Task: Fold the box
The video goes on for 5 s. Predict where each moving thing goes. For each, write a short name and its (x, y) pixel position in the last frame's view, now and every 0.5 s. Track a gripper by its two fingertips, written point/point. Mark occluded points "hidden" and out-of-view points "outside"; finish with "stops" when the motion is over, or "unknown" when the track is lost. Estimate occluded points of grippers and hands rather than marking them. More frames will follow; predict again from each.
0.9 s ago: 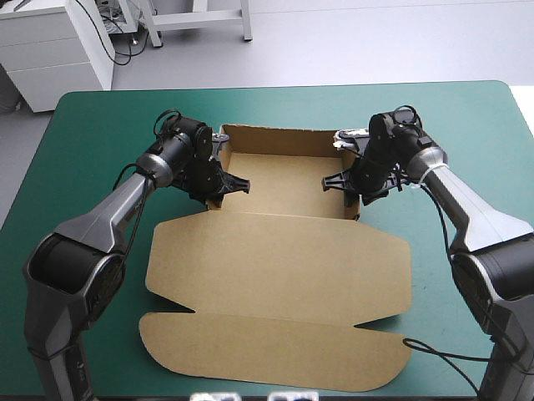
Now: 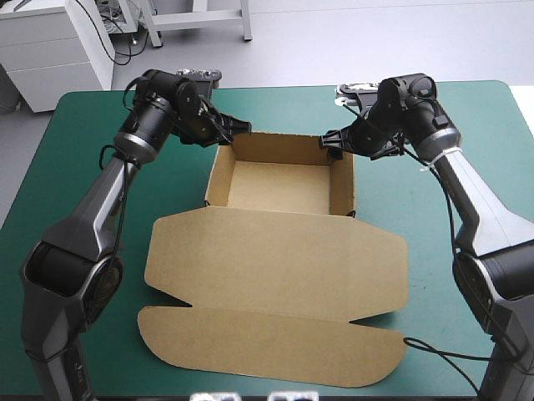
brown cardboard box with open lid: (275, 261) (275, 261) (275, 261) (275, 261) (280, 258) (335, 239) (451, 200) (458, 195) (447, 197) stops
left gripper: (199, 143)/(227, 144) (191, 105)/(222, 123) (162, 185)/(176, 224) (129, 278)/(134, 345) (128, 302)/(134, 372) (130, 304)/(136, 373) (131, 305)/(137, 373) (131, 305)/(137, 373) (131, 305)/(137, 374) stops
right gripper: (335, 158)/(370, 158) (338, 156)/(374, 155) (339, 188)/(377, 187) (333, 201)/(364, 201) (337, 200)/(355, 199) (343, 191)/(351, 190) outside outside (486, 169)/(513, 173) (422, 196)/(435, 180) (394, 249)/(403, 206)

